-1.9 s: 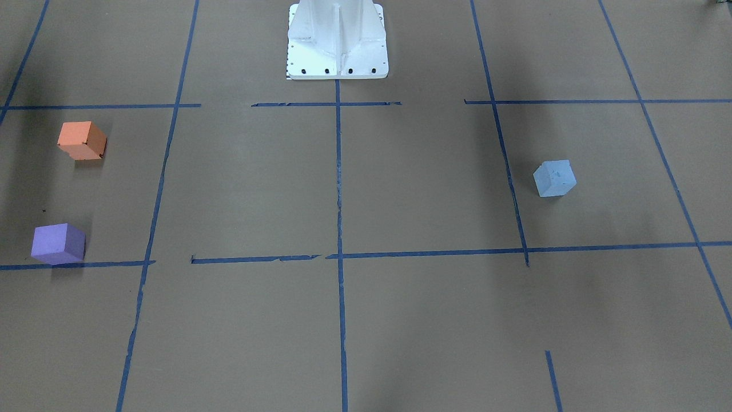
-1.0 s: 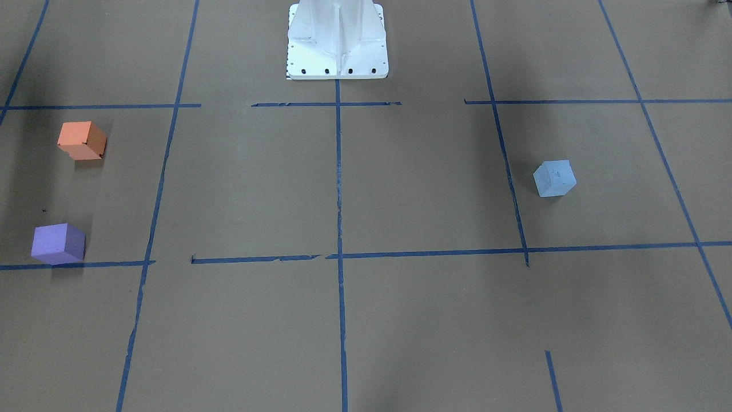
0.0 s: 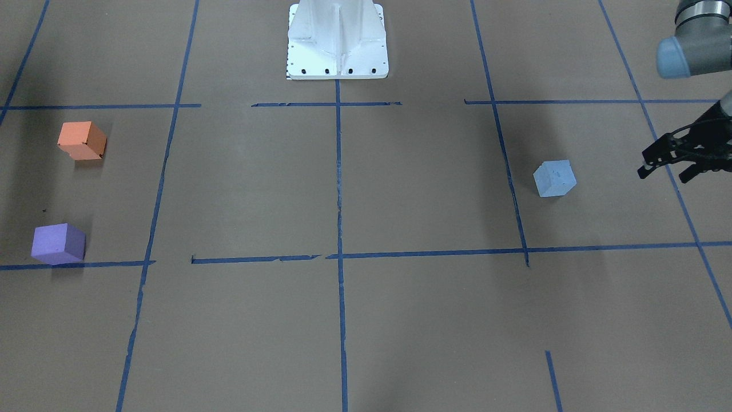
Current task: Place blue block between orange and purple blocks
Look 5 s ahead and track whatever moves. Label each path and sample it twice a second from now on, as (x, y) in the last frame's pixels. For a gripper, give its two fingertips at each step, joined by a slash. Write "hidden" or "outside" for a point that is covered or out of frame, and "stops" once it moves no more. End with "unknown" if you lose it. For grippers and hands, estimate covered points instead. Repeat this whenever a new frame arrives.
light blue block: (555, 179) (555, 179) (554, 179) (553, 179) (518, 185) (445, 194) (378, 192) (343, 191) stops
robot's left gripper: (697, 191)/(655, 186) (619, 188)/(580, 188) (585, 189)/(547, 190) (577, 190)/(543, 191) (550, 199)/(529, 198) (452, 203)/(430, 201) (361, 203)/(339, 202) (358, 198)/(327, 197) (376, 202)/(333, 202) (472, 193)/(424, 190) (651, 194)/(597, 186)

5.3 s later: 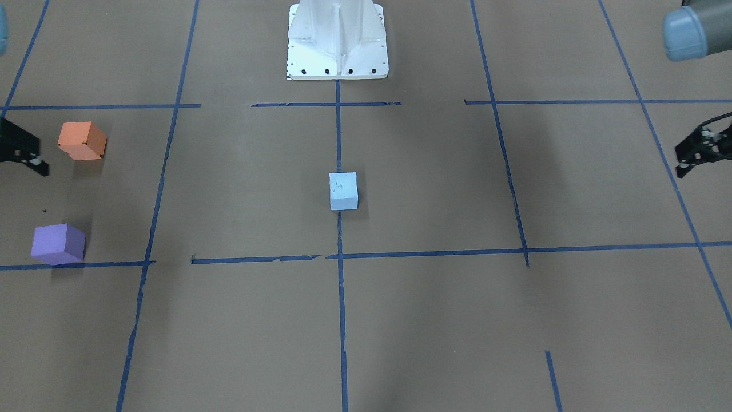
light blue block: (343, 191) (343, 191) (343, 191) (343, 191) (335, 192) (295, 199) (254, 205) (204, 203) (143, 193) (81, 183) (69, 181)
robot's left gripper: outside/(699, 183) outside outside stops
robot's right gripper: (46, 173)/outside (239, 176)/(189, 184) (352, 184)/(306, 185) (367, 197)/(325, 198) (357, 199)/(317, 199) (354, 199)/(329, 200) (305, 214)/(282, 214) (193, 202)/(169, 203) (107, 181)/(83, 182) (78, 182)/(52, 183) (69, 176)/(24, 180)

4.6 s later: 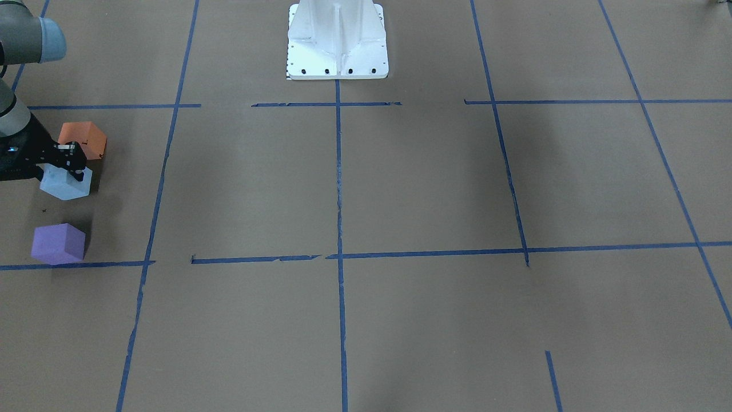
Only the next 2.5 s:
robot's right gripper: (80, 181)/(48, 183) (51, 175)/(4, 180) outside outside stops

